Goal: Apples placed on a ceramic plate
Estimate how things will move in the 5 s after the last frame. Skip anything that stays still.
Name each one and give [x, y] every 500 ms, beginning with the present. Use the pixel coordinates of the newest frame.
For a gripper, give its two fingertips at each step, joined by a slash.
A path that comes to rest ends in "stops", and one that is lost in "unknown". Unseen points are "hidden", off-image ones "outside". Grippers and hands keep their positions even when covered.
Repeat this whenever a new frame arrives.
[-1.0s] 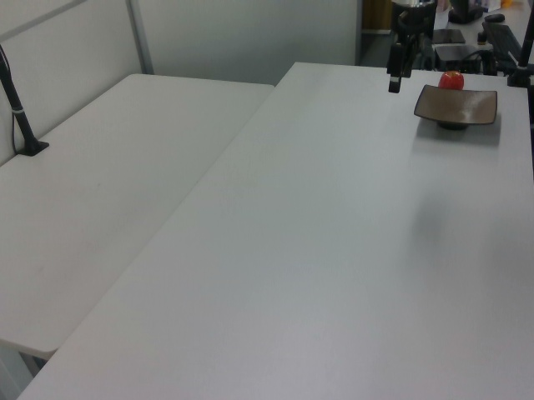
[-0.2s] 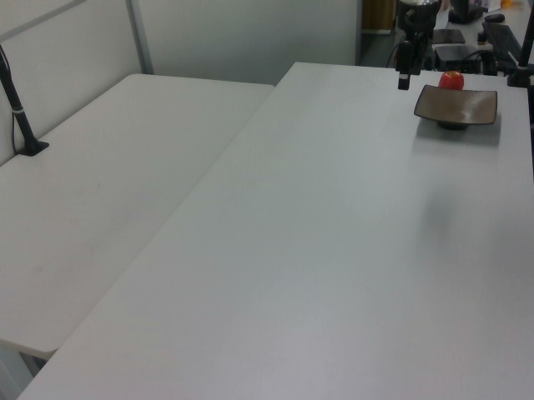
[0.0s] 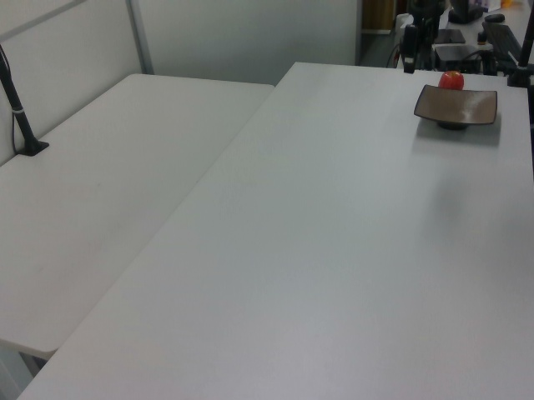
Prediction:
red apple: [451, 82] [451, 82] [451, 82] [451, 82] [451, 82] [451, 82] [451, 82] [451, 78] [447, 61] [442, 62] [446, 84]
gripper: [423, 62]/[409, 74] [443, 37]/[421, 46] [462, 41]/[435, 46] [467, 59]/[437, 55] [472, 71]/[443, 68] [467, 77]/[439, 73] [464, 83]/[440, 81] [461, 82]/[441, 80] [459, 59]/[439, 56] [453, 60]/[432, 60] [456, 78]/[437, 84]

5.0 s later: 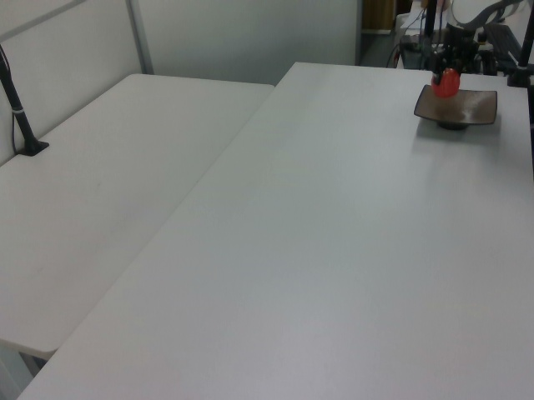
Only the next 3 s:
red apple: [446, 83] [451, 106] stops
gripper: [455, 78]/[437, 83] [456, 91]/[434, 103] [455, 88]/[432, 101] [446, 62]/[424, 76] [417, 73]/[402, 89] [395, 94]/[380, 110] [399, 95]/[386, 110]

